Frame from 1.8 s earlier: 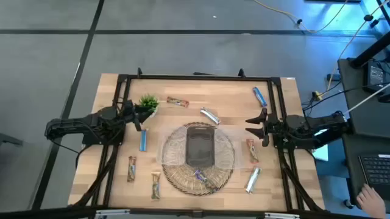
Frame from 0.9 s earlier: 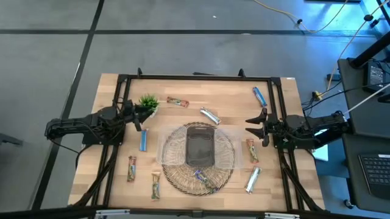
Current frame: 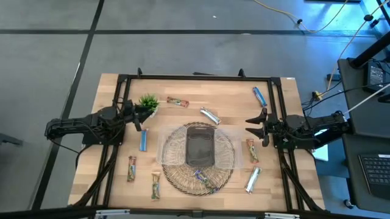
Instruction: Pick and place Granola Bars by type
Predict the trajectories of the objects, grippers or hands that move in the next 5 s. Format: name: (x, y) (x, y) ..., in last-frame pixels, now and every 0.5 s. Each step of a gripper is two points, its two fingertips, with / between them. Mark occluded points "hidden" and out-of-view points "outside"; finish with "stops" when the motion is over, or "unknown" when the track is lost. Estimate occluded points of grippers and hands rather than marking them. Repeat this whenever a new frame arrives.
robot's right gripper: (246, 129)/(246, 121) (246, 128)/(246, 121) (247, 118)/(249, 112) (247, 115)/(250, 110) (248, 114)/(250, 109) (253, 107)/(256, 101) (257, 129)/(264, 126) (251, 144)/(258, 141) (249, 147)/(256, 145) (248, 150)/(255, 147) (251, 150)/(254, 149)

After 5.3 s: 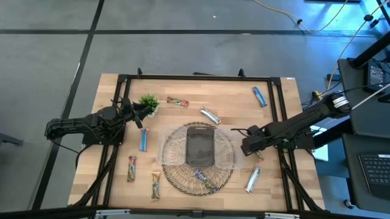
red and green granola bar: (255, 150) (247, 141) (231, 145) (226, 149) stops
robot's right gripper: (252, 149)/(255, 148) (244, 140)/(247, 138) (228, 145)/(230, 144) (227, 150)/(229, 148) (226, 150)/(230, 147) (225, 145)/(230, 141) (218, 156)/(220, 147) (210, 184)/(212, 175) (208, 189)/(210, 181) (208, 194)/(211, 186) (205, 191)/(210, 181)

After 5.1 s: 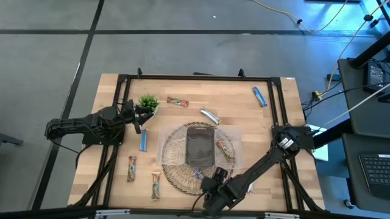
purple granola bar: (206, 181) (206, 181) (206, 182) (205, 183) (203, 184) (198, 176) (198, 148) stops
robot's left gripper: (152, 110)/(154, 114) (152, 110)/(154, 114) (152, 110)/(154, 114) (152, 110)/(154, 114) (153, 110)/(154, 115) (153, 117)/(152, 123) (153, 117)/(151, 123) (153, 117)/(152, 123) (153, 117)/(152, 123) (153, 117)/(152, 123) (151, 112)/(150, 118)
robot's right gripper: (206, 192)/(210, 181) (206, 190)/(211, 180) (208, 188)/(211, 180) (209, 189)/(212, 184) (208, 191)/(209, 187) (201, 178)/(204, 174) (205, 152)/(208, 149) (203, 150)/(206, 147) (199, 150)/(202, 147) (198, 151)/(202, 147) (206, 145)/(210, 137)

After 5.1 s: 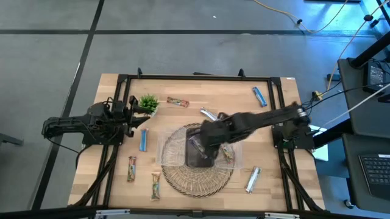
robot's left gripper: (151, 110)/(151, 117) (163, 110)/(164, 117) (161, 134)/(164, 140) (150, 174)/(157, 177) (153, 184)/(159, 185) (153, 182)/(159, 183) (154, 182)/(159, 183) (154, 185)/(156, 186) (170, 161)/(172, 162) (176, 144)/(178, 145) (174, 146)/(176, 148)
robot's right gripper: (208, 141)/(212, 132) (220, 131)/(223, 123) (235, 119)/(237, 111) (234, 112)/(236, 104) stops

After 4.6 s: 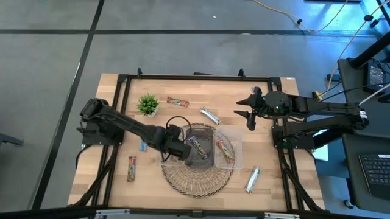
robot's left gripper: (175, 145)/(178, 146) (173, 147)/(176, 148) (174, 147)/(176, 149) (173, 148)/(176, 150) (172, 143)/(177, 146) (172, 131)/(177, 136) (164, 122)/(166, 127) (163, 121)/(164, 127) (163, 118)/(164, 123) stops
robot's right gripper: (234, 112)/(236, 104) (235, 112)/(237, 104) (235, 112)/(237, 104) (235, 112)/(237, 104) (235, 112)/(237, 104) (233, 118)/(235, 111) (223, 118)/(225, 112) (228, 118)/(233, 112) (256, 147)/(265, 144) (255, 171)/(265, 169) (251, 178)/(264, 177)

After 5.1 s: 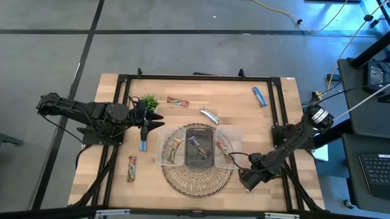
silver granola bar: (253, 179) (253, 180) (253, 180) (254, 183) (257, 189) hidden (218, 138) (206, 134) (203, 134) stops
robot's left gripper: (164, 118)/(164, 123) (164, 118)/(164, 123) (164, 118)/(164, 123) (164, 118)/(164, 123) (164, 118)/(165, 123) (171, 121)/(171, 126) (194, 134)/(192, 141) (204, 135)/(203, 142) (204, 135)/(203, 142) (204, 133)/(203, 140) (204, 134)/(203, 139)
robot's right gripper: (251, 178)/(264, 177) (245, 181)/(258, 179) (247, 181)/(254, 180) (251, 182)/(254, 181) (254, 193)/(256, 192) (239, 164)/(242, 162) (213, 141)/(214, 137) (203, 135)/(203, 131) (200, 134)/(200, 131) (196, 137)/(196, 133) (196, 138)/(197, 134)

